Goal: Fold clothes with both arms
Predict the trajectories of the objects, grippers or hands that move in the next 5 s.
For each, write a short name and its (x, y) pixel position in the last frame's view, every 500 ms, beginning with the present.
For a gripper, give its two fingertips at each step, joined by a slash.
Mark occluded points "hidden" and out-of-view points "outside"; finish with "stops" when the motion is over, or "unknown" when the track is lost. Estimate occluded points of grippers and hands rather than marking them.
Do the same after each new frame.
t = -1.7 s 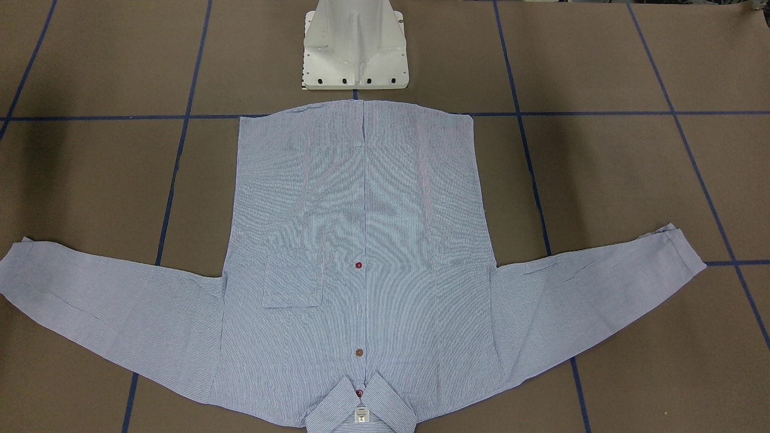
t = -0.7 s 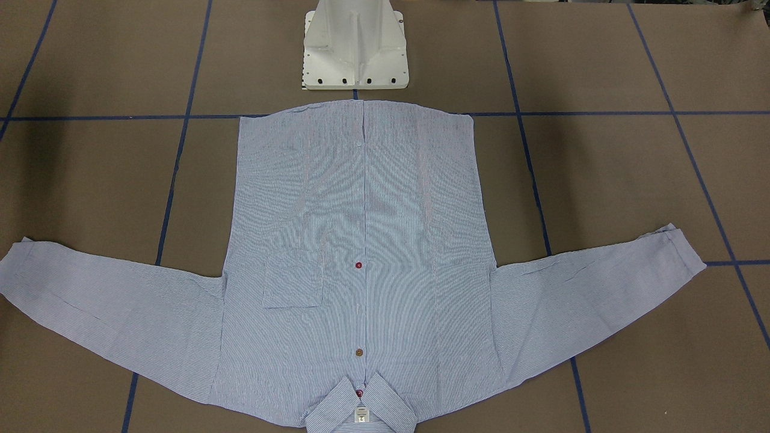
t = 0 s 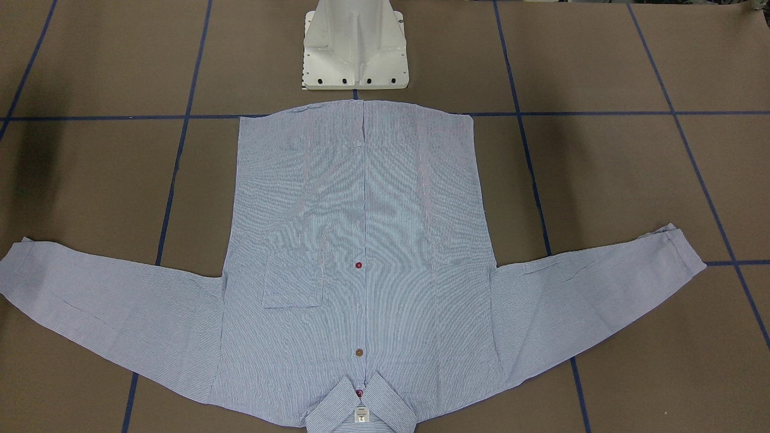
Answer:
light blue striped shirt: (355, 278) (355, 278) (355, 278) (355, 278) (355, 278) (355, 278) (355, 278) (355, 278) (366, 278) (380, 278) (391, 278)
robot's right gripper: outside (15, 235)/outside (35, 246)/outside (35, 252)/(5, 245) (35, 252)/(8, 245) (34, 252)/(11, 246) (25, 250)/(23, 249) (34, 247)/(34, 247) (128, 269)/(128, 269) (244, 291)/(244, 291) (350, 292)/(350, 292)

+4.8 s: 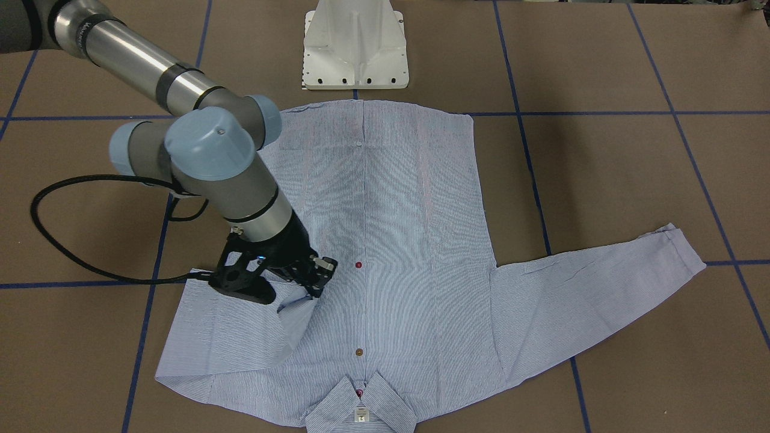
robot's left gripper: outside outside outside outside outside outside outside/(742, 197) (751, 240)/(715, 236) (734, 240)/(704, 240) (714, 232)/(686, 232) (697, 228)/(671, 230)
robot's right gripper: (317, 293)/(317, 293) (388, 284)/(388, 284) (410, 279)/(410, 279) (422, 279)/(422, 279) (438, 278)/(428, 277) (486, 262)/(444, 253) (433, 227)/(393, 215) (370, 209)/(331, 198) (344, 200)/(304, 190) (338, 203)/(298, 192) (333, 205)/(294, 194)

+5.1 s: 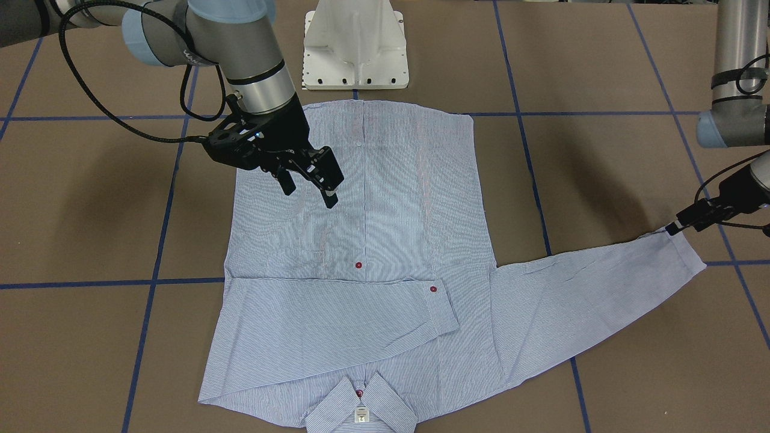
light blue striped shirt: (399, 275) (399, 275) (399, 275) (398, 275) (395, 275) (380, 273) (365, 271) (359, 270) stops
robot's left gripper: (694, 229)/(669, 232) (689, 232)/(666, 236) (681, 234)/(668, 237) (665, 234)/(665, 234) (639, 230)/(638, 230) (524, 245)/(523, 245) (374, 247)/(374, 247) (324, 234)/(323, 234) (307, 223)/(306, 223) (292, 221)/(272, 223) (294, 209)/(248, 209)
robot's right gripper: (332, 206)/(293, 194) (330, 206)/(292, 194) (329, 207)/(291, 195) (330, 207)/(291, 195) (288, 221)/(251, 206) (222, 235)/(186, 217) (171, 236)/(135, 217) (156, 237)/(122, 217) (155, 239)/(121, 219) (153, 238)/(119, 217) (155, 221)/(122, 201)

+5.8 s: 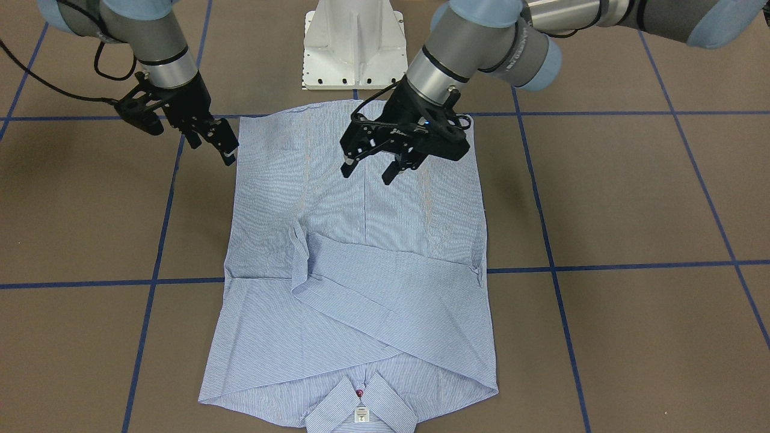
robot's left gripper: (382, 183)/(344, 176) (422, 185)/(386, 177) (426, 187)/(390, 179) (427, 188)/(391, 181) (428, 188)/(392, 182) (428, 189)/(393, 182) (429, 188)/(393, 182) (448, 169)/(415, 169) (469, 130)/(442, 134) (478, 120)/(455, 126) (476, 117)/(457, 123)
robot's right gripper: (231, 163)/(200, 147) (260, 127)/(233, 112) (259, 120)/(233, 105) (257, 123)/(236, 109) (255, 125)/(237, 113) (249, 125)/(238, 117) (244, 120)/(243, 120) stops

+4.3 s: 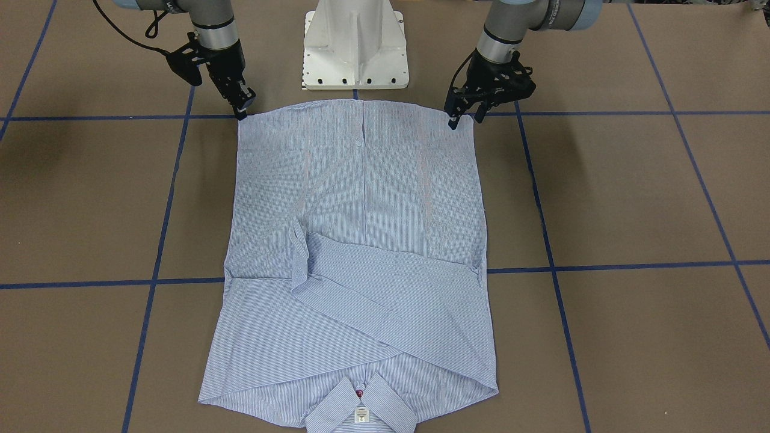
light blue striped shirt: (357, 269) (357, 269) (357, 269) (357, 269) (357, 269) (358, 262) (358, 252) (359, 257) (359, 270) (360, 284) (362, 298)
robot's left gripper: (476, 123)/(451, 129) (477, 118)/(457, 124) (475, 118)/(458, 124) (474, 120)/(460, 125) (465, 121)/(465, 121) (469, 107)/(469, 107) (464, 83)/(464, 83) (467, 98)/(467, 98) (495, 147)/(495, 147) (505, 196)/(504, 196) (525, 246)/(525, 246)
robot's right gripper: (242, 119)/(242, 119) (242, 119)/(242, 119) (242, 119)/(242, 119) (242, 119)/(242, 119) (242, 118)/(242, 118) (240, 111)/(240, 111) (229, 94)/(228, 94) (223, 105)/(223, 105) (226, 133)/(226, 133) (209, 171)/(209, 171) (196, 222)/(196, 221)

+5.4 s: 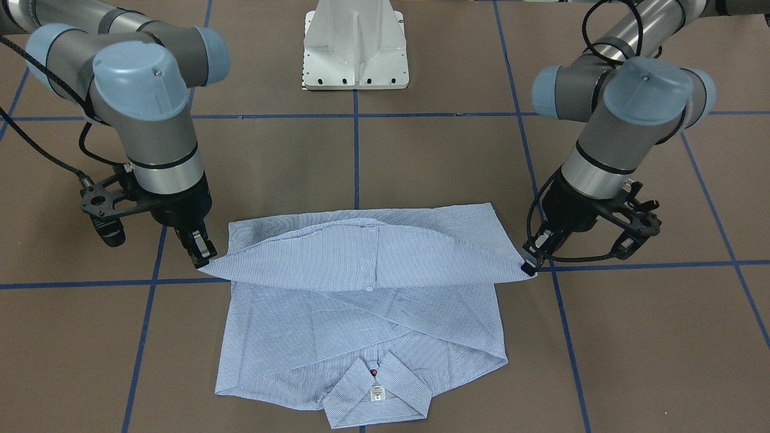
robot's left gripper: (529, 270)/(529, 270) (532, 311)/(531, 311) (528, 336)/(528, 337) (531, 357)/(530, 358) (535, 351)/(523, 361) (543, 325)/(532, 333) (548, 323)/(536, 330) (552, 326)/(540, 332) stops
robot's right gripper: (202, 263)/(202, 263) (202, 301)/(202, 300) (209, 321)/(209, 320) (217, 337)/(215, 335) (230, 343)/(216, 323) (234, 258)/(216, 241) (241, 224)/(222, 208) (253, 228)/(235, 213) (261, 228)/(247, 216) (256, 219)/(256, 219) (249, 217)/(249, 217)

